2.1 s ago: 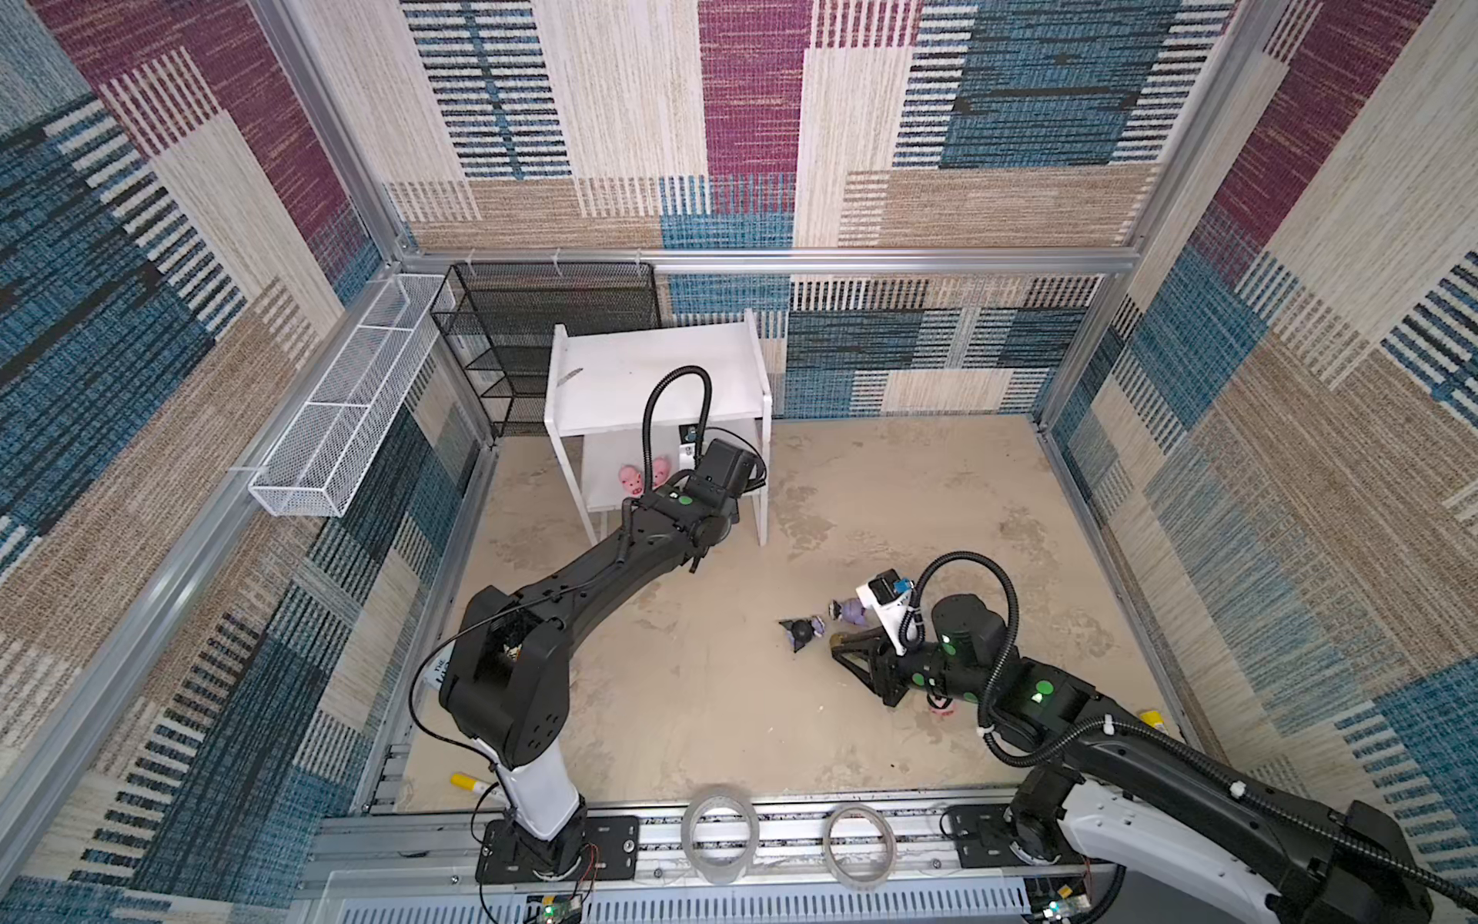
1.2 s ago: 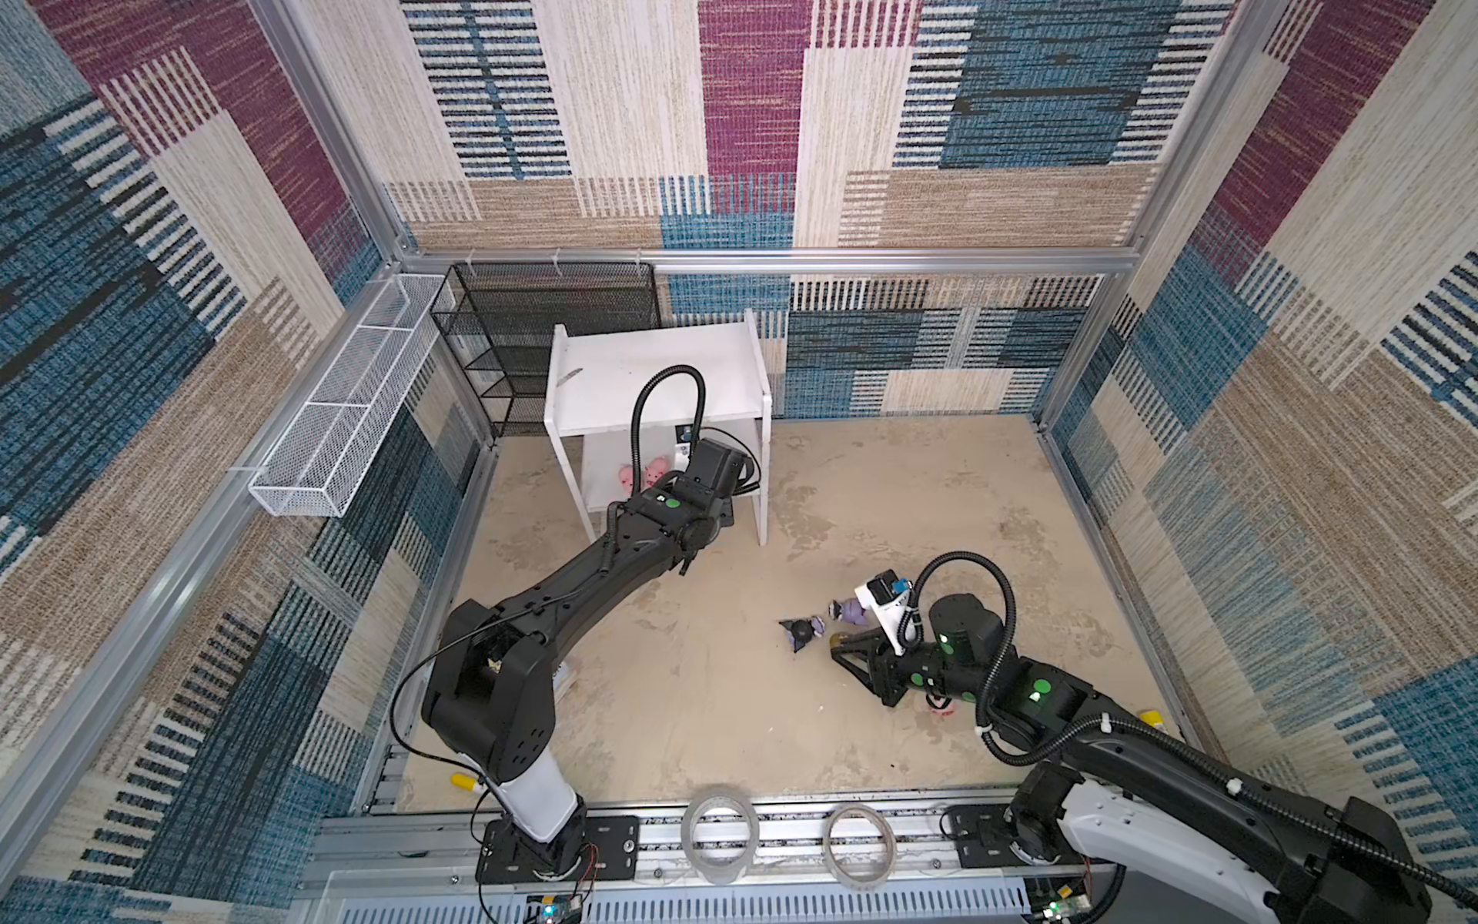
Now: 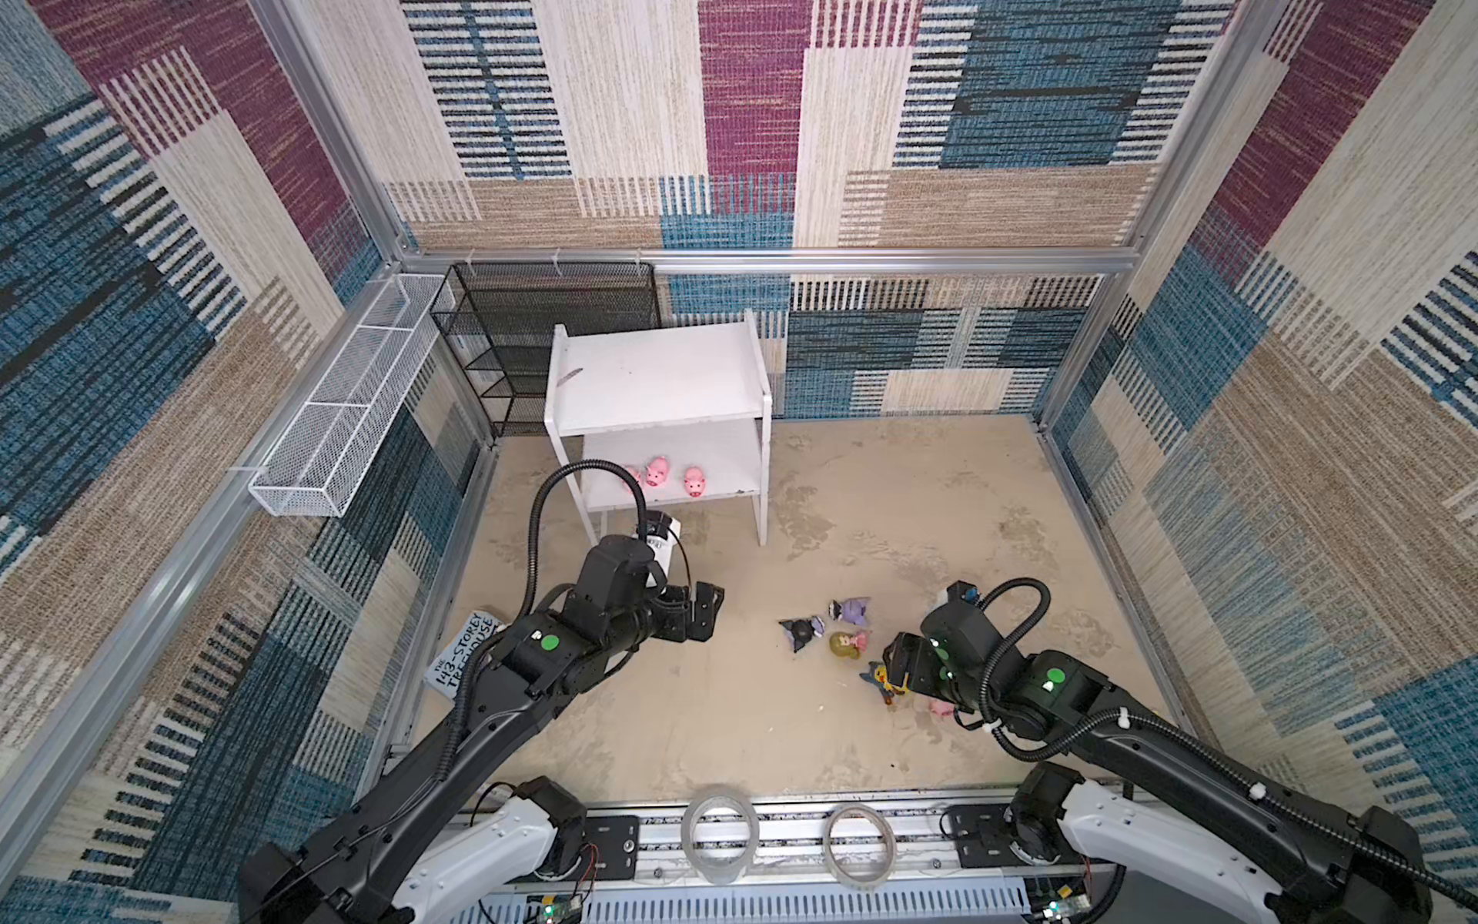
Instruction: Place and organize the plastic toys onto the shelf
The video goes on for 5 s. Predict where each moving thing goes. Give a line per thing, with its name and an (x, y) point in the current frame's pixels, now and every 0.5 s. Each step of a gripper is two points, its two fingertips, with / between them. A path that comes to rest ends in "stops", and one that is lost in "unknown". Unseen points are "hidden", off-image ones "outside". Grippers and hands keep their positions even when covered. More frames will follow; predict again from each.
pink pig toy: (940, 705) hidden hidden hidden (734, 679) (732, 681) (730, 684) (721, 691) (716, 702) stops
robot's left gripper: (661, 584)/(721, 594) (659, 592)/(717, 605) (661, 592)/(719, 604) (650, 580)/(710, 589) (611, 583)/(676, 583) (609, 616)/(672, 612) (610, 630)/(673, 623) stops
robot's right gripper: (886, 655)/(939, 671) (927, 695)/(972, 719) (925, 698)/(944, 707) (866, 650)/(883, 650) (747, 684)/(761, 675) (731, 698)/(760, 678) (742, 675)/(758, 665) (721, 704)/(736, 690) (730, 736)/(751, 713) (722, 701)/(744, 679) (709, 712)/(732, 688)

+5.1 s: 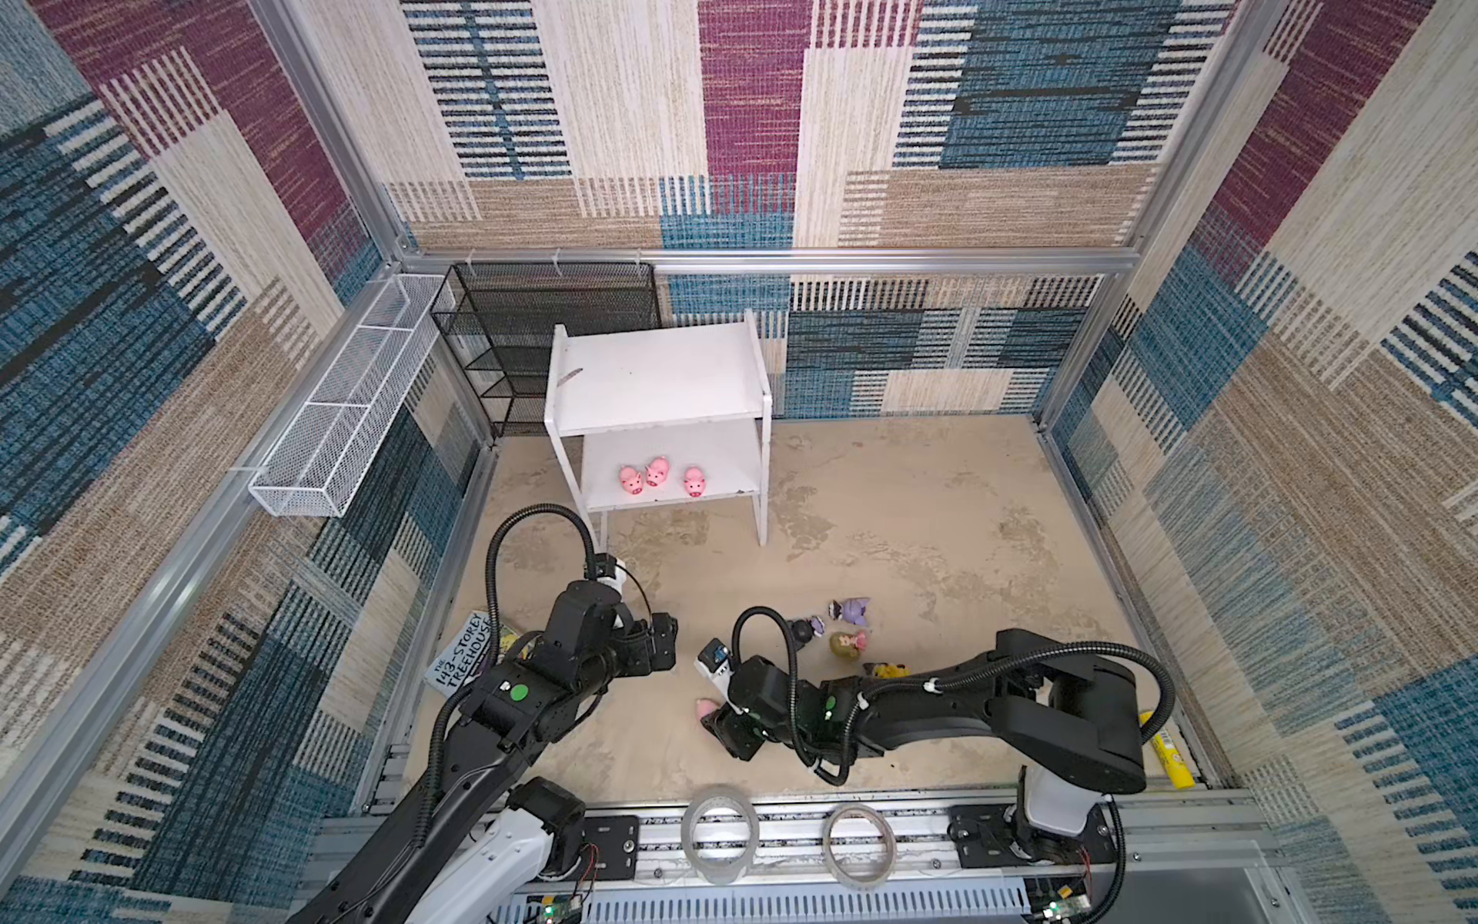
pink pig toy: (709, 709) (707, 715) (705, 716) (707, 681) (729, 587) hidden hidden hidden hidden hidden hidden
robot's right gripper: (705, 721)/(727, 696) (704, 731)/(725, 706) (710, 734)/(724, 715) (711, 720)/(719, 709) (730, 598)/(741, 593) (731, 530)/(743, 527) (715, 498)/(727, 497) (713, 490)/(726, 488) (711, 488)/(727, 486) stops

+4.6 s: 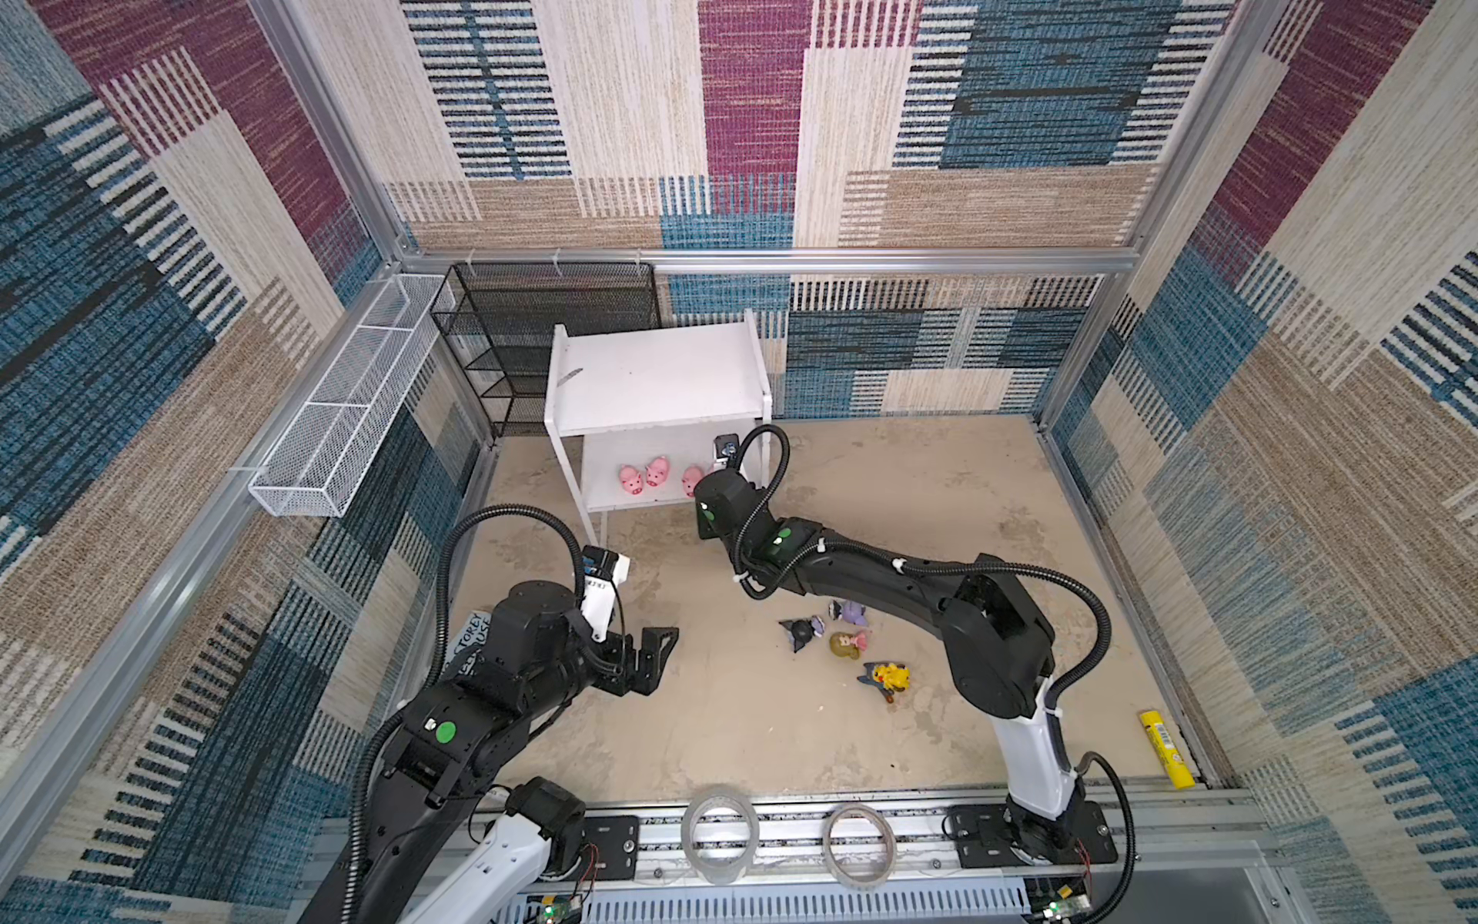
yellow and blue-grey figure: (887, 679) (887, 679) (887, 679) (887, 679) (887, 679) (887, 679) (887, 679) (868, 683) (841, 688) hidden (831, 698)
robot's left gripper: (614, 614)/(677, 633) (613, 614)/(676, 633) (613, 614)/(676, 633) (613, 614)/(676, 633) (612, 614)/(675, 633) (644, 624)/(703, 639) (725, 640)/(779, 660) (745, 633)/(798, 655) (734, 628)/(789, 651) (728, 627)/(784, 650) (716, 629)/(772, 652)
robot's right gripper: (710, 487)/(732, 484) (705, 488)/(739, 484) (706, 490)/(746, 485) (713, 494)/(753, 488) (723, 513)/(768, 500) (792, 567)/(849, 559) (849, 636)/(905, 640) (872, 666)/(925, 681) (827, 690)/(871, 686) (816, 695)/(862, 688) (817, 704)/(842, 696)

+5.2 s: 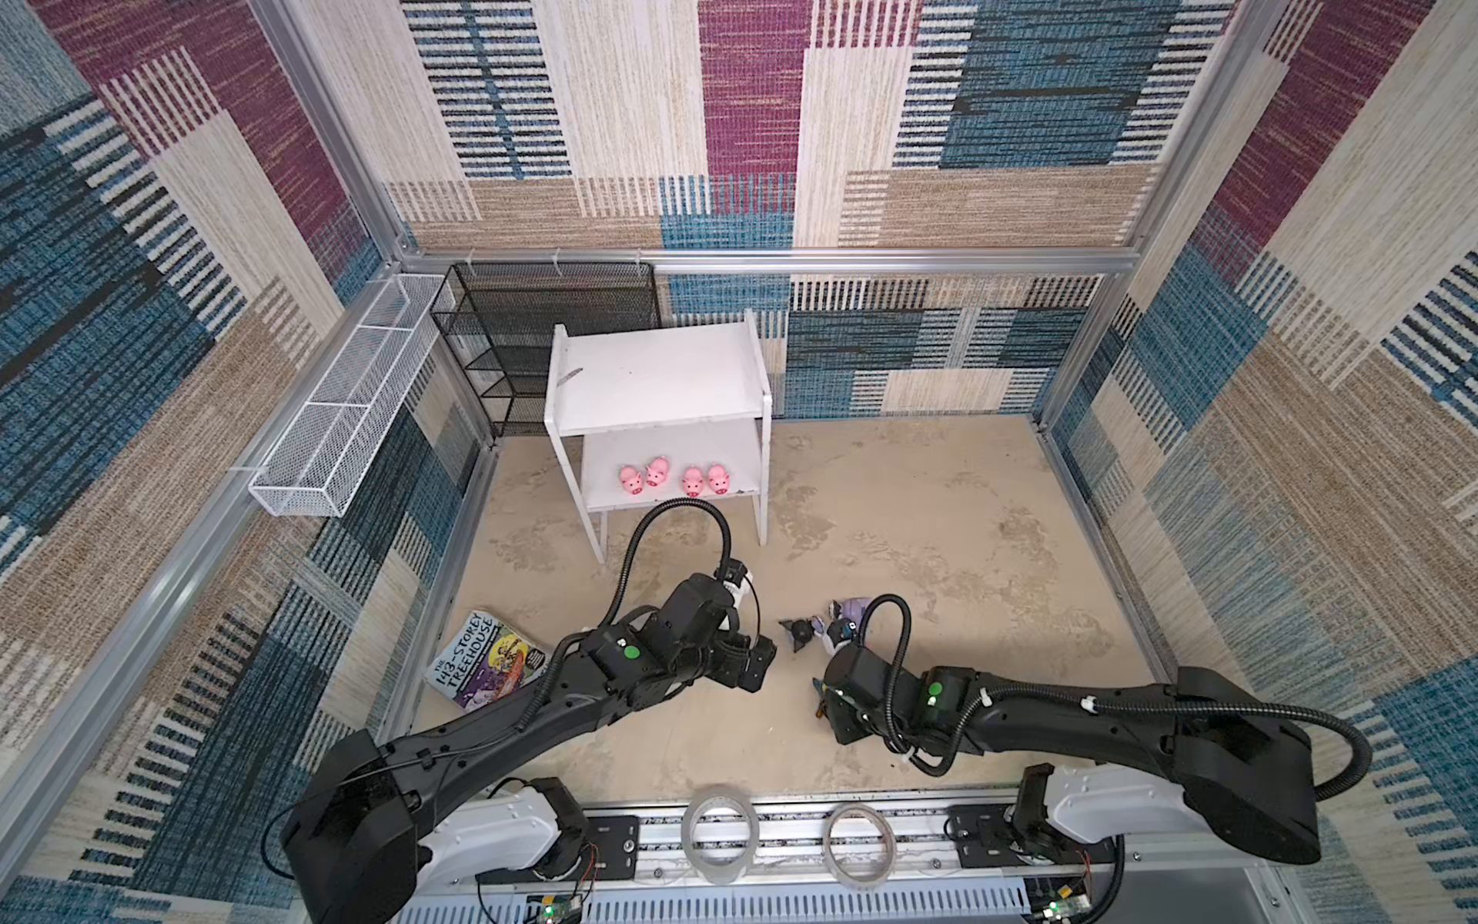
yellow and blue-grey figure: (831, 698) (822, 663) (804, 624) (792, 629) (780, 625) (755, 598) hidden hidden hidden hidden hidden
robot's left gripper: (718, 629)/(774, 652) (732, 617)/(785, 638) (765, 632)/(803, 642) (776, 621)/(798, 626) (772, 619)/(790, 624) (742, 581)/(763, 591) (700, 463)/(723, 481) (642, 383)/(662, 407) (584, 360)/(604, 381) (590, 370)/(608, 390) (585, 375)/(602, 396)
robot's right gripper: (824, 707)/(844, 700) (814, 680)/(831, 664) (788, 641)/(806, 622) (774, 641)/(792, 621) (769, 640)/(787, 619) (772, 654)/(816, 608) (805, 654)/(852, 609) (840, 654)/(888, 614) (829, 657)/(877, 618) (803, 638)/(857, 594) (733, 573)/(794, 518)

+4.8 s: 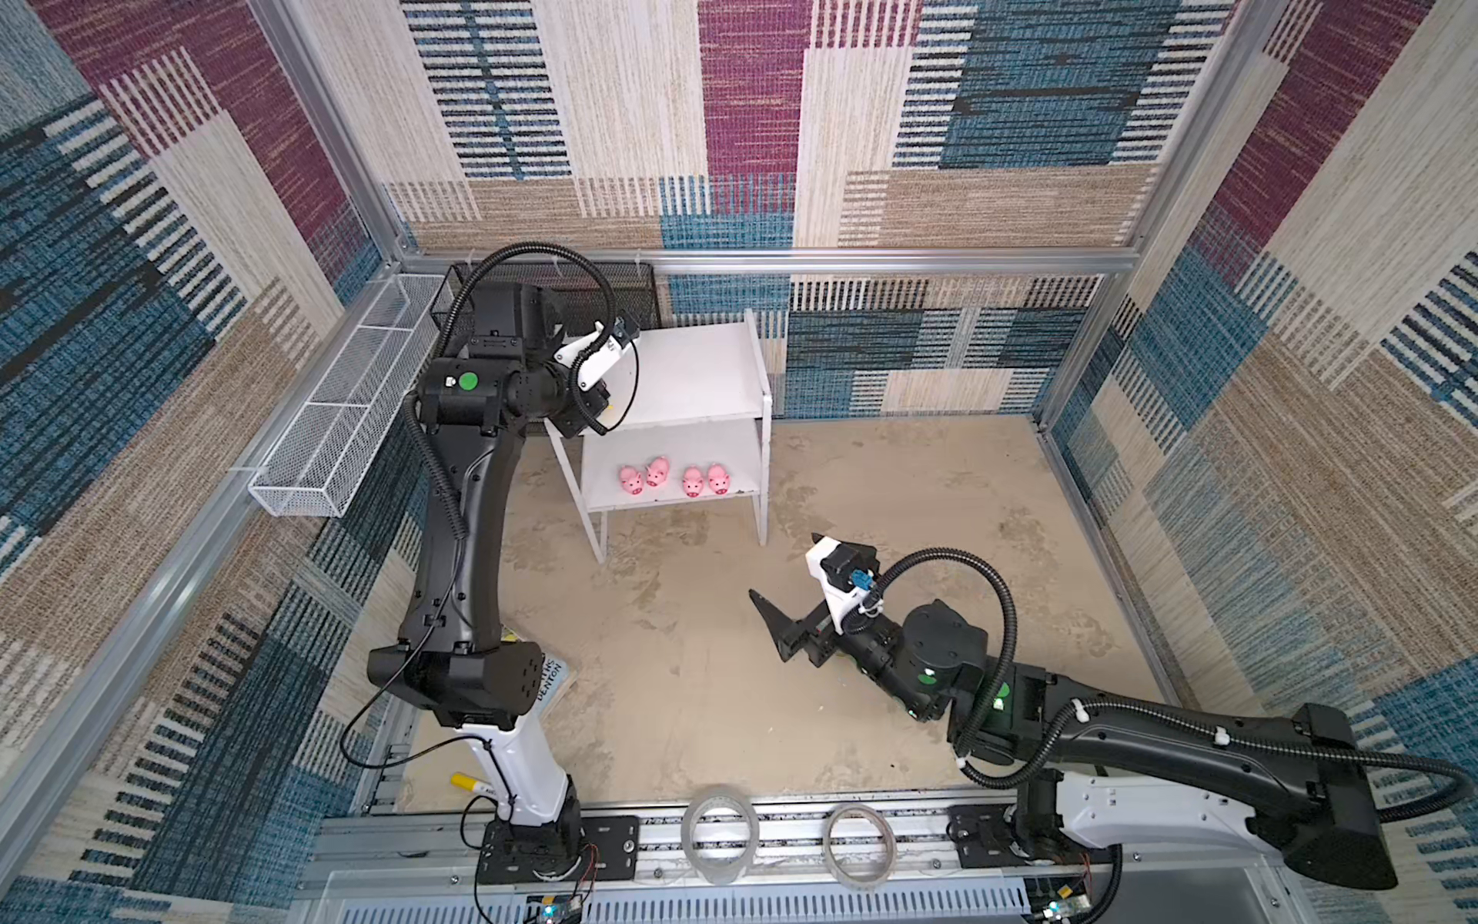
robot's left gripper: (586, 376)/(603, 397) (581, 376)/(599, 396) (580, 374)/(598, 395) (580, 372)/(600, 395) (566, 357)/(612, 409) (546, 348)/(602, 400) (594, 426)/(661, 458) (649, 549)/(709, 580) (668, 567)/(724, 595) (678, 562)/(733, 589) (680, 564)/(735, 590)
robot's right gripper: (752, 592)/(811, 539) (727, 574)/(787, 514) (727, 580)/(786, 520) (725, 584)/(783, 526) (718, 592)/(775, 534) (722, 601)/(777, 548) (760, 621)/(818, 590) (843, 633)/(896, 634) (791, 686)/(830, 665) (807, 673)/(845, 655) (812, 664)/(836, 651)

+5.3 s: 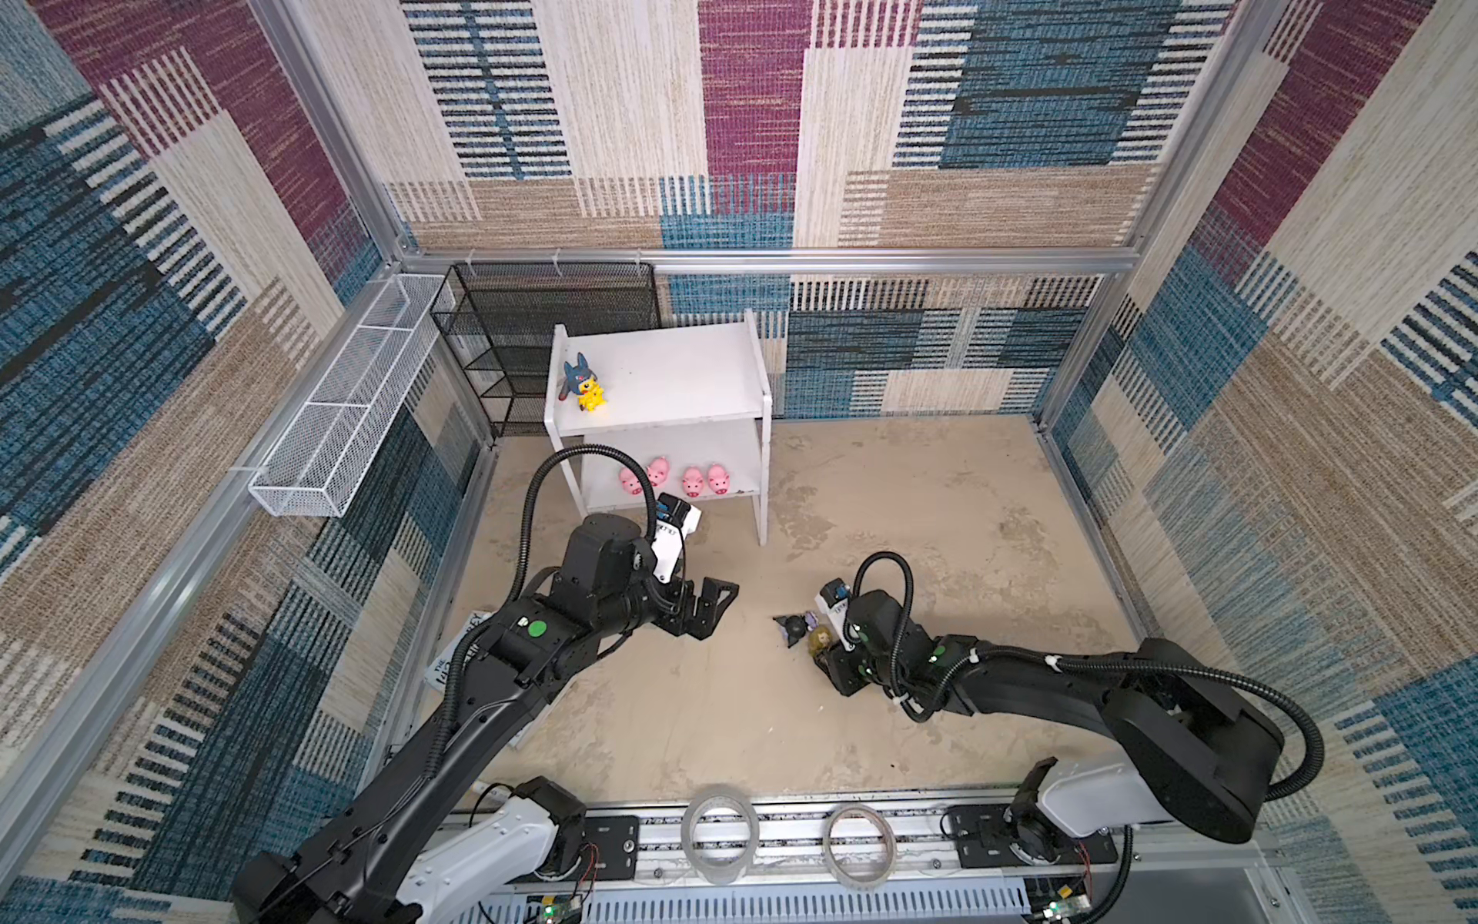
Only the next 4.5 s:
blonde doll in pink dress: (824, 642) (822, 642) (822, 640) (821, 638) (816, 643) (802, 651) (794, 650) (789, 646) (782, 640) (755, 579)
robot's left gripper: (682, 565)/(736, 590) (700, 596)/(751, 621) (701, 599)/(753, 625) (698, 599)/(751, 624) (715, 617)/(767, 641) (748, 636)/(794, 652) (769, 633)/(798, 642) (781, 634)/(797, 639) (776, 627)/(792, 632) (751, 568)/(768, 580)
robot's right gripper: (816, 660)/(834, 649) (811, 654)/(828, 641) (819, 663)/(836, 654) (811, 656)/(825, 649) (815, 661)/(829, 652) (795, 673)/(806, 659) (788, 672)/(799, 657) (786, 670)/(798, 655) (778, 666)/(796, 643) (767, 669)/(802, 619)

